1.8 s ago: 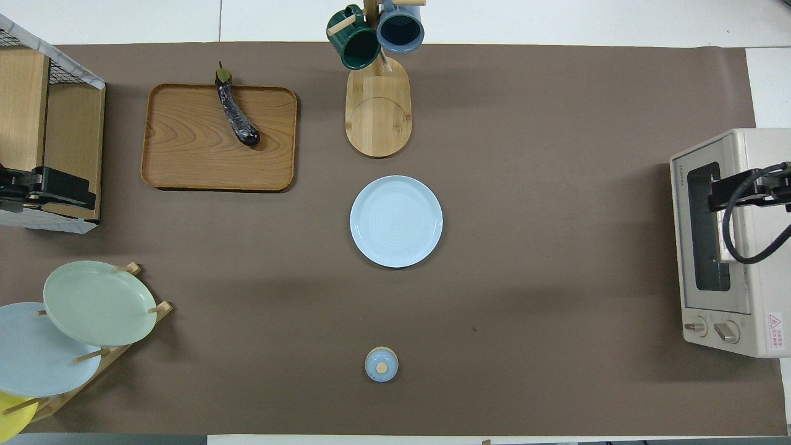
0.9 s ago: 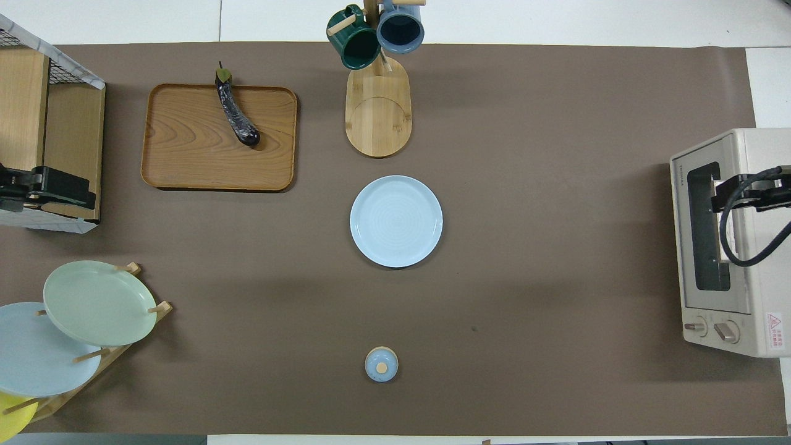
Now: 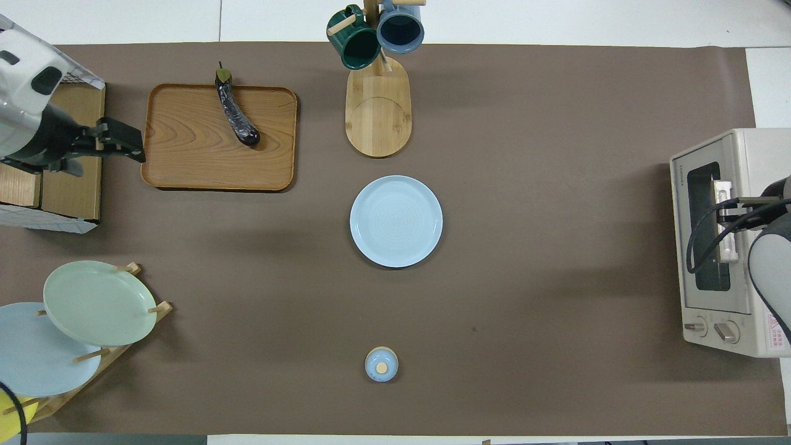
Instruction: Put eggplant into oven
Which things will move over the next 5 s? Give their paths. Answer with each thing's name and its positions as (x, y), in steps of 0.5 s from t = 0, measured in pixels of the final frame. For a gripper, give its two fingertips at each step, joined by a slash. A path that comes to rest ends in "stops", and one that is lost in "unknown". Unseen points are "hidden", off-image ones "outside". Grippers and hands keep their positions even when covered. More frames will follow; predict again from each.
dark purple eggplant: (236, 111) (236, 111) (236, 111) (236, 111) (236, 111) (232, 106) (272, 127) (359, 192) (390, 217) stops
toaster oven door: (712, 225) (710, 225) (695, 225) (668, 227) (646, 230) (640, 232) stops
robot's left gripper: (134, 156)/(75, 170) (189, 113)/(143, 132) (229, 94)/(195, 120) (249, 100)/(216, 125) (249, 112)/(227, 127) (241, 113)/(227, 122) (266, 128)/(248, 136) (368, 198)/(349, 203) (398, 227)/(381, 231) (403, 220)/(365, 229) (305, 181)/(254, 191)
robot's right gripper: (732, 225)/(731, 225) (720, 226)/(720, 226) (703, 226)/(702, 226) (634, 222)/(634, 222) (600, 217)/(600, 217) (590, 208)/(589, 208) (581, 193)/(580, 193) (609, 182)/(609, 182) (586, 184)/(581, 184) (596, 183)/(569, 183) (509, 175)/(480, 175)

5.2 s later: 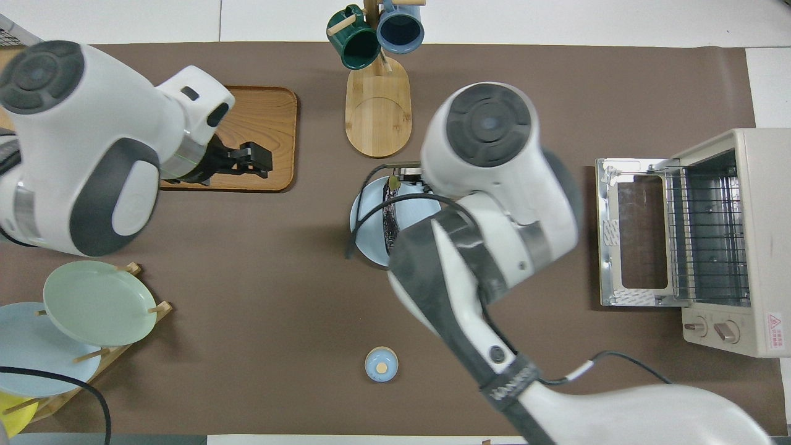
dark purple eggplant: (393, 220) (393, 220) (393, 220) (397, 220) (449, 217) hidden hidden hidden hidden hidden hidden
light blue plate: (395, 221) (395, 221) (395, 221) (399, 221) (453, 219) hidden hidden hidden hidden (692, 235) hidden
robot's left gripper: (256, 167)/(203, 175) (164, 168)/(106, 172) (130, 197)/(65, 200) (127, 200)/(61, 203) (124, 200)/(56, 203) stops
robot's right gripper: (447, 182)/(418, 181) (352, 214)/(328, 216) (355, 215)/(334, 216) (351, 220)/(351, 220) (400, 218)/(399, 218) (553, 188)/(552, 188) (656, 212)/(655, 212) (673, 220)/(672, 219) (672, 222)/(661, 221) (667, 217)/(654, 215) (589, 205)/(587, 205)

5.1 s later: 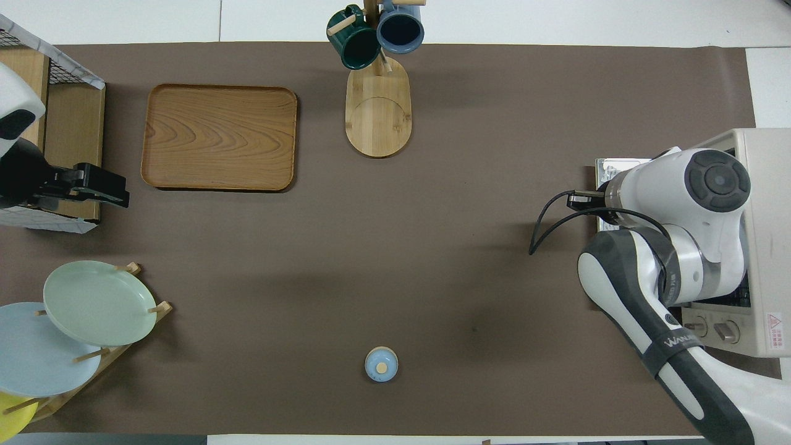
light blue plate: hidden (708, 240) (708, 240) (719, 241) hidden hidden hidden (746, 239) stops
toaster oven door: (639, 232) (639, 232) (639, 232) (654, 229) (697, 225) (707, 225) stops
robot's right gripper: (584, 209)/(582, 209) (582, 225)/(580, 224) (594, 227)/(591, 227) (624, 217)/(621, 217) (708, 211)/(703, 211) (716, 226)/(707, 227) (725, 219)/(703, 220) (747, 217)/(688, 220) (771, 192)/(703, 195) (772, 193)/(704, 196) (786, 196)/(716, 197)

